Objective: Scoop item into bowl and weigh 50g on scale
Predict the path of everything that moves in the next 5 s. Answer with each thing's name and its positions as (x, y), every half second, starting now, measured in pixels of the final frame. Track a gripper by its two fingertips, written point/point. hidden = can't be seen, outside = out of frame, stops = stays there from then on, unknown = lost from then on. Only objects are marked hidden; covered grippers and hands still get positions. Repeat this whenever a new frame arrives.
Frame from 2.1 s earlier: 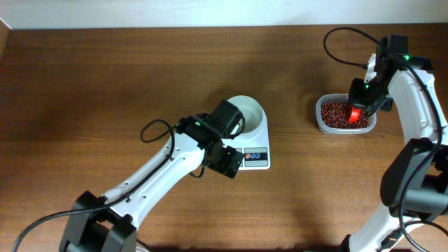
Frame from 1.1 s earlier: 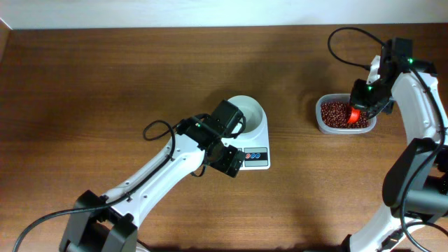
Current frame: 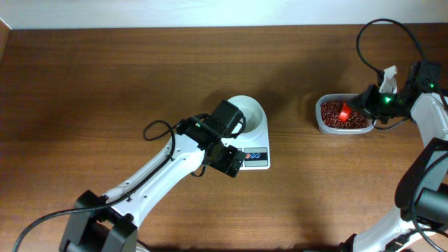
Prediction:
red plastic scoop: (356, 109) (364, 115) (367, 111) (365, 106) (332, 100) (299, 95) (277, 94) (261, 97) (258, 96) (254, 95) (254, 96)
robot's right gripper: (347, 104)/(347, 104) (362, 115)/(363, 115) (371, 111)/(371, 111) (371, 107)/(371, 107) (357, 104)/(357, 104) (309, 93)/(309, 93) (278, 98)/(278, 98) (268, 95)/(268, 95) (265, 93)/(265, 93) (257, 100)/(257, 100) (254, 98)/(254, 98)

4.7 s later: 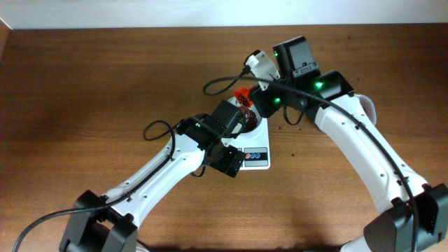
red plastic scoop: (253, 95) (254, 97) (254, 100) (270, 100) (317, 98) (349, 101) (357, 111) (354, 109) (349, 109) (347, 110) (351, 110)
robot's right gripper: (251, 96)/(251, 96) (254, 100)/(254, 100) (252, 103)/(252, 102) (252, 102)/(252, 102) (293, 83)/(293, 83) (360, 105)/(360, 105) (354, 108)/(357, 110) (346, 104)/(358, 108) (339, 101)/(353, 105) (342, 109)/(342, 109) (346, 110)/(346, 110)

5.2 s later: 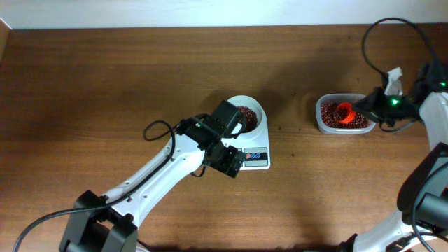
red plastic scoop: (355, 109) (361, 99) (332, 93) (302, 92) (280, 93) (271, 93) (263, 92) (262, 89) (264, 86) (265, 82) (266, 81)
robot's right gripper: (354, 107)/(354, 107) (360, 96)/(360, 96) (332, 91)/(332, 91) (301, 92)/(301, 92) (278, 94)/(278, 94) (267, 94)/(267, 94) (261, 92)/(261, 92) (263, 83)/(263, 83) stops

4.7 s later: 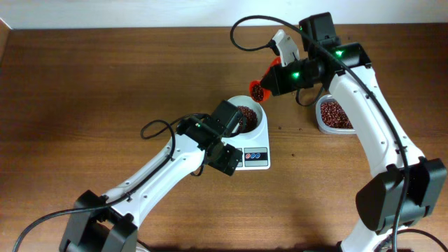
red plastic scoop: (266, 81) (266, 81) (265, 81) (264, 80) (264, 78) (264, 78) (264, 78) (265, 78) (270, 82) (292, 85) (334, 86)
robot's right gripper: (263, 84)/(263, 84) (263, 83)/(263, 83) (261, 84)/(261, 84) (262, 83)/(262, 83) (261, 81)/(261, 81) (261, 81)/(261, 81) (261, 82)/(262, 82) (261, 82)/(262, 82) (261, 82)/(261, 82) (270, 85)/(270, 85) (317, 82)/(317, 82)

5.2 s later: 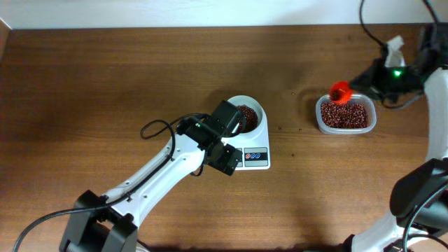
red plastic scoop: (351, 86) (351, 96) (350, 107) (350, 115) stops
robot's left gripper: (200, 148)/(230, 163) (200, 148)/(230, 163) (200, 148)/(230, 163) (200, 148)/(230, 163) (200, 148)/(230, 163) (200, 149)/(230, 164) (206, 153)/(236, 168) stops
robot's right gripper: (351, 86)/(351, 86) (346, 112)/(346, 112) (352, 99)/(373, 112) (356, 98)/(359, 100) (377, 98)/(383, 101) (353, 72)/(381, 89) (353, 72)/(381, 89) (353, 72)/(381, 89) (353, 72)/(381, 89) (353, 73)/(380, 90) (357, 45)/(392, 59)

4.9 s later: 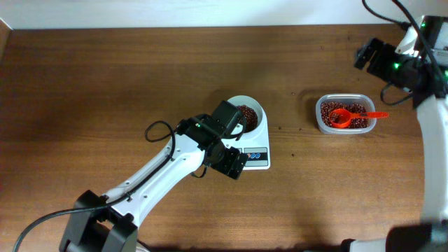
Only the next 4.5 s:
robot's left gripper: (209, 154)/(239, 169) (209, 155)/(239, 169) (209, 155)/(239, 169) (209, 155)/(239, 169) (209, 155)/(239, 169) (209, 155)/(239, 169) (209, 155)/(239, 169) (209, 155)/(239, 169) (207, 154)/(236, 169) (210, 167)/(238, 184)
robot's right gripper: (357, 50)/(389, 66) (390, 53)/(436, 64) (390, 83)/(435, 96) (366, 132)/(405, 138) (321, 154)/(359, 150) (329, 152)/(367, 151) stops

